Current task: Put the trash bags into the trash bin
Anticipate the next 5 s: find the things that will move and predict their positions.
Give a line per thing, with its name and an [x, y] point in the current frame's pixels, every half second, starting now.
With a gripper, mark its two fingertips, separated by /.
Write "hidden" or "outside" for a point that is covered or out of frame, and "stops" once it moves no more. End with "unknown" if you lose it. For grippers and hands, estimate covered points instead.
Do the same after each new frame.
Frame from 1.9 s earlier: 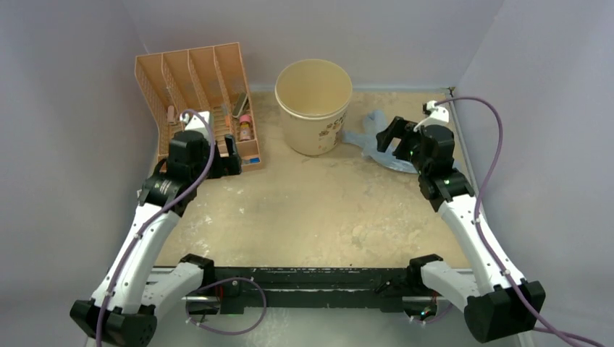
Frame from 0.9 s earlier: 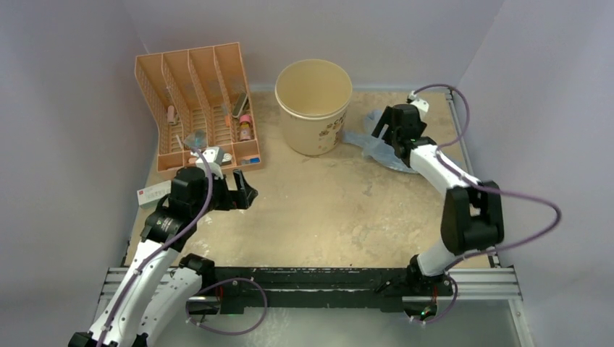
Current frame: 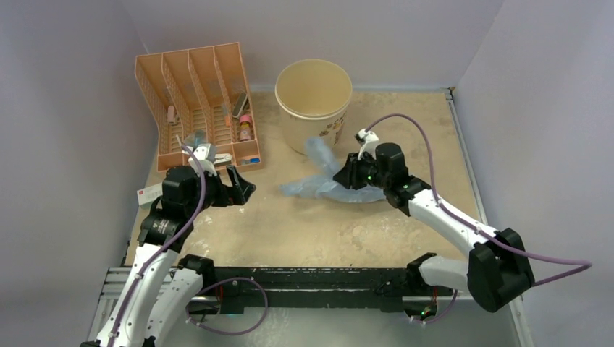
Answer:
blue plastic trash bag: [343, 182] [334, 209] [334, 209] [334, 209] [334, 209] [335, 212] [333, 219] [329, 224] [323, 229] [314, 233] [305, 236]
robot's left gripper: [228, 186]/[254, 186] [217, 188]/[244, 183] [237, 189]/[261, 190] [274, 201]/[291, 206] [287, 193]/[306, 202] [292, 211]/[300, 216] [298, 227]/[298, 227] [298, 229]/[299, 229] [298, 231]/[299, 231] [297, 232]/[298, 232] [295, 235]/[296, 239]
robot's right gripper: [334, 176]/[338, 175] [305, 195]/[322, 185] [379, 172]/[400, 190] [371, 178]/[388, 196] [363, 185]/[383, 200] [353, 189]/[373, 201] [345, 186]/[367, 196] [351, 184]/[361, 187] [335, 171]/[361, 177] [340, 196]/[360, 203] [322, 191]/[322, 191]

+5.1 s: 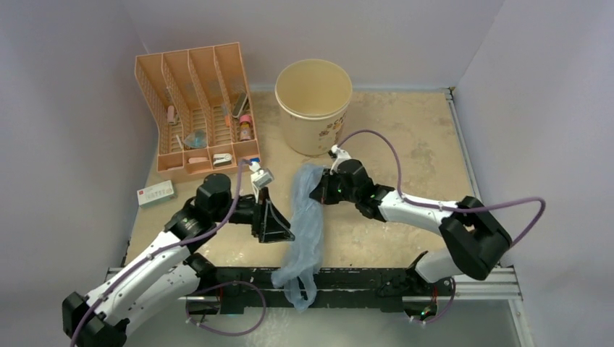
blue plastic trash bag: [303, 237] [308, 235] [319, 233] [323, 233] [322, 237] [320, 239] [320, 234] [316, 238] stops
robot's left gripper: [291, 225]/[294, 236] [272, 208]/[290, 217] [265, 212]/[286, 216] [274, 213]/[295, 215] [293, 201]/[307, 201] [303, 200]/[304, 200] [290, 210]/[290, 210] [272, 211]/[273, 211] [275, 210]/[275, 210] [268, 208]/[282, 208] [254, 206]/[273, 204]
robot's right gripper: [311, 195]/[311, 195] [309, 196]/[310, 195] [330, 174]/[345, 174] [331, 180]/[337, 180] [328, 192]/[334, 192] [321, 192]/[333, 192] [331, 187]/[331, 187] [340, 188]/[340, 188] [336, 189]/[342, 189] [308, 208]/[319, 205] [314, 213]/[320, 211]

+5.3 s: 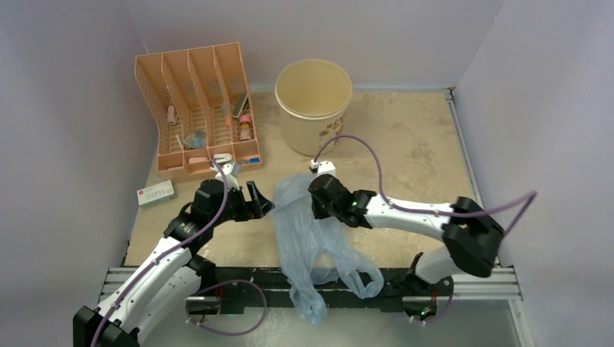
blue plastic trash bag: [314, 242] [310, 226] [311, 231] [313, 231] [316, 221] [317, 221] [319, 217] [321, 208] [314, 211] [292, 234] [279, 246]
robot's left gripper: [254, 206]/[273, 204] [253, 205]/[273, 203] [278, 211]/[289, 213] [282, 218]/[282, 218] [269, 209]/[275, 209] [273, 216]/[286, 217] [278, 225]/[287, 226] [280, 224]/[281, 224] [269, 212]/[271, 212] [261, 198]/[279, 198] [269, 204]/[286, 204]
robot's right gripper: [313, 207]/[313, 207] [313, 193]/[313, 193] [315, 197]/[315, 197] [324, 190]/[324, 190] [330, 192]/[331, 192] [352, 150]/[376, 157] [339, 189]/[351, 194] [352, 175]/[352, 175] [362, 175]/[362, 175] [330, 197]/[330, 197] [304, 215]/[305, 214]

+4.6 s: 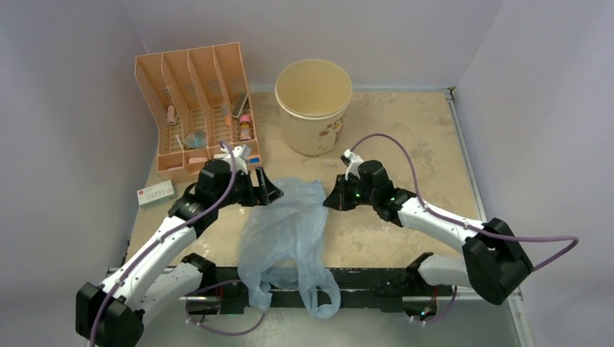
blue plastic trash bag: [286, 240] [276, 248] [276, 251] [277, 251] [278, 252] [284, 253] [284, 256] [283, 260] [289, 263] [301, 246] [326, 218]
robot's left gripper: [264, 193]/[282, 193] [273, 203]/[289, 202] [279, 209]/[280, 209] [280, 211]/[280, 211] [279, 213]/[280, 213] [268, 207]/[279, 208] [268, 179]/[287, 182] [272, 190]/[289, 190] [281, 199]/[282, 199] [270, 189]/[271, 188] [253, 185]/[272, 183]
robot's right gripper: [324, 203]/[324, 202] [297, 225]/[298, 224] [294, 223]/[301, 218] [296, 197]/[312, 196] [289, 191]/[303, 190] [310, 195]/[310, 195] [307, 205]/[307, 205] [298, 222]/[298, 222] [303, 210]/[303, 210] [331, 190]/[331, 190] [356, 154]/[375, 158]

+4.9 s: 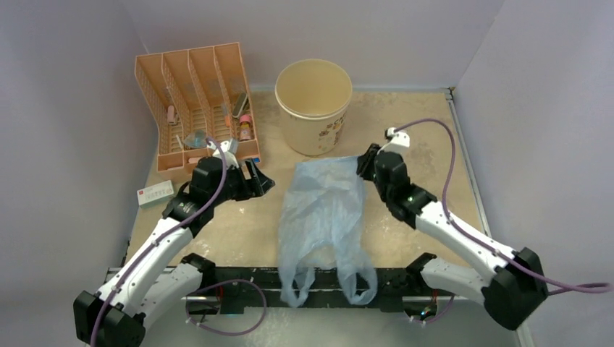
blue plastic trash bag: [323, 219] [339, 212] [347, 206] [333, 198] [334, 201] [330, 197] [332, 198] [336, 200] [341, 201] stops
robot's left gripper: [255, 185]/[273, 182] [267, 218]/[281, 218] [283, 234]/[294, 237] [281, 224]/[291, 230] [286, 225]/[292, 236] [298, 223]/[304, 240] [309, 231]/[315, 248] [315, 239]/[315, 240] [307, 241]/[307, 242] stops
robot's right gripper: [357, 158]/[365, 160] [345, 169]/[367, 172] [315, 228]/[324, 226] [314, 188]/[314, 188] [310, 180]/[310, 180] [304, 176]/[304, 176] [302, 182]/[303, 182] [306, 183]/[307, 183] [315, 181]/[331, 183] [315, 221]/[321, 224] [312, 219]/[318, 220]

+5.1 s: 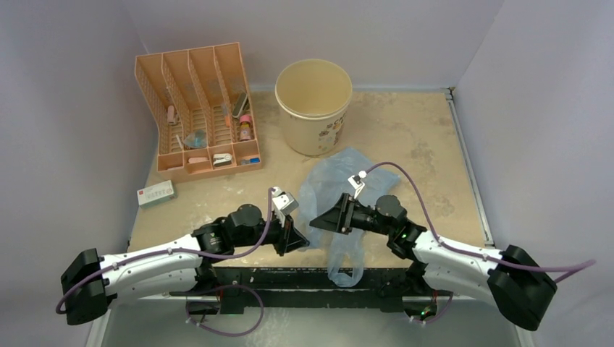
robot's left gripper: [309, 241]/[309, 242] [306, 237]/[313, 252] [316, 235]/[322, 253] [321, 237]/[322, 241] [322, 240]/[324, 247] [320, 241]/[320, 242] [310, 239]/[311, 240] [305, 235]/[306, 236] [301, 235]/[302, 236] [297, 233]/[298, 233] [302, 238]/[304, 241]
robot's right gripper: [310, 223]/[314, 224] [310, 217]/[310, 217] [306, 212]/[306, 212] [308, 215]/[308, 215] [313, 213]/[313, 213] [314, 214]/[318, 216] [322, 239]/[335, 241] [317, 269]/[332, 264] [320, 292]/[330, 284] [311, 253]/[311, 253] [310, 213]/[310, 213]

